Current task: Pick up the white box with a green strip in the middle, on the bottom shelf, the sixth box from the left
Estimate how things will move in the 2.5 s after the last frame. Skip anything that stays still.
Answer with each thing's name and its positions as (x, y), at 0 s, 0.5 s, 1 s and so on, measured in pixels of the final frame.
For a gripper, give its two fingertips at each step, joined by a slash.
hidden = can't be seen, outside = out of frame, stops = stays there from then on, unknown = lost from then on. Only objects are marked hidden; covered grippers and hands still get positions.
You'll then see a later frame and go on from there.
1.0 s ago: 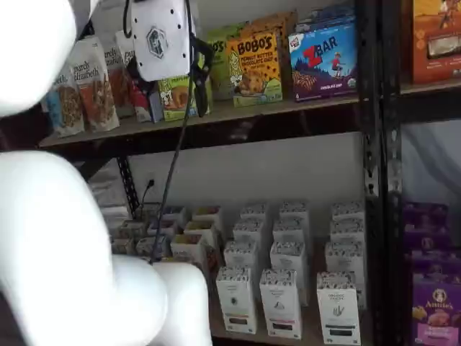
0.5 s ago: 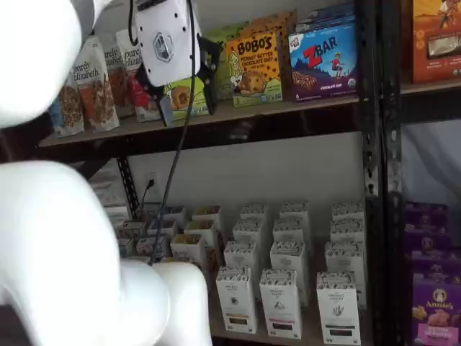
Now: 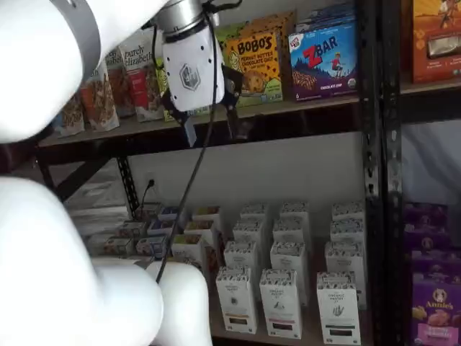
gripper: (194, 136)/(234, 128) (220, 172)/(259, 167) (240, 212)/(276, 208) (253, 249)/(287, 246) (256, 272)/(289, 271) (265, 287)/(296, 286)

